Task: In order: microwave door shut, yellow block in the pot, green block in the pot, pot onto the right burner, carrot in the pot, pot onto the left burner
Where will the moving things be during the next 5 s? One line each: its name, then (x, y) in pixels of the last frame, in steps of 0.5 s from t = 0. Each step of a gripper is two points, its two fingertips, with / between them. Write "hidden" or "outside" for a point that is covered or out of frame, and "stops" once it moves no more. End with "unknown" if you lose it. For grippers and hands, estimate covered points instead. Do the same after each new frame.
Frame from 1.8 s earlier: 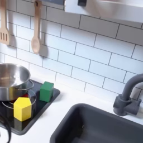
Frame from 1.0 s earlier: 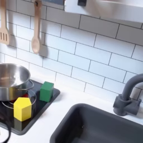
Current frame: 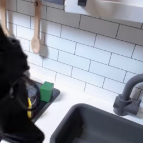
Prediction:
white microwave door: (106, 8) (106, 8) (106, 8) (106, 8) (106, 8) (106, 8) (107, 8) (108, 8) (110, 7) (112, 6) (114, 5)
gripper: outside (24, 131)/outside (44, 113)/(73, 124) (55, 99)/(83, 108) (67, 87)/(95, 95) (77, 73)/(104, 81) (84, 63)/(110, 69) (86, 57)/(110, 61) (88, 51)/(111, 54) (91, 49)/(114, 51) (91, 46)/(114, 48)

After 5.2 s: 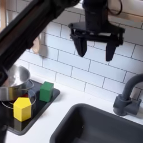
yellow pentagonal block: (23, 109) (23, 109) (23, 109) (23, 109) (23, 109) (23, 109) (22, 109) (22, 109) (21, 109) (20, 109) (19, 108)
gripper: (88, 50)/(110, 53) (59, 67)/(82, 71) (42, 74)/(65, 79) (25, 83)/(46, 89) (19, 88)/(39, 93) (13, 94)/(31, 99) (14, 100)/(31, 105) (14, 103)/(31, 109) (15, 106)/(31, 112) (18, 108)/(30, 113) (18, 106)/(30, 110)

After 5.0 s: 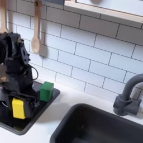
yellow pentagonal block: (19, 108) (16, 93) (12, 78) (10, 68) (14, 82) (14, 82) (14, 82) (14, 82) (14, 82) (14, 82) (13, 81)
gripper: (18, 106)/(30, 110) (22, 83)/(35, 87) (15, 71)/(28, 74) (5, 64)/(17, 68) (4, 66)/(20, 70) (12, 70)/(28, 72) (35, 78)/(53, 79) (44, 82)/(63, 85) (43, 82)/(60, 85) (40, 84)/(56, 87) (40, 86)/(56, 90)

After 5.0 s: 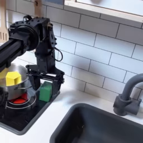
yellow pentagonal block: (13, 81) (11, 80) (11, 80) (11, 80) (11, 80) (11, 80) (11, 80) (11, 80) (11, 80) (7, 82) (6, 82)
green rectangular block: (46, 92) (46, 92) (44, 92) (44, 88) (40, 76) (26, 67) (11, 63) (3, 70) hidden (0, 84) hidden
steel pot: (8, 81) (7, 80) (7, 80) (7, 80) (7, 80) (7, 80) (7, 80) (7, 80) (7, 80) (4, 82) (3, 83)
gripper: (40, 86)/(56, 90) (40, 88)/(56, 91) (43, 89)/(52, 91) (45, 85)/(53, 87) (40, 74)/(49, 75) (25, 62)/(34, 64) (11, 60)/(20, 62) (3, 66)/(11, 68) outside/(1, 77) outside/(2, 81) outside/(4, 81)

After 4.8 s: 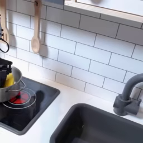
yellow pentagonal block: (6, 82) (6, 83) (8, 85) (13, 88) (19, 92) (26, 95) (29, 97) stops
green rectangular block: hidden hidden (1, 87) (3, 90) (7, 95) (14, 99) (17, 101) stops
steel pot: (3, 83) (3, 84) (5, 85) (9, 89) (13, 94) (19, 97) (22, 98) stops
gripper: outside/(3, 80) outside/(5, 82) outside/(13, 85) (1, 84)/(18, 88) (9, 89)/(26, 93) (17, 92)/(34, 97) (20, 94)/(37, 98) (12, 84)/(30, 90) outside/(11, 79) outside outside

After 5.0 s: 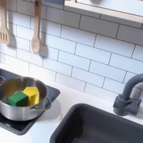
gripper: outside outside outside outside outside outside outside outside outside outside outside/(3, 72)

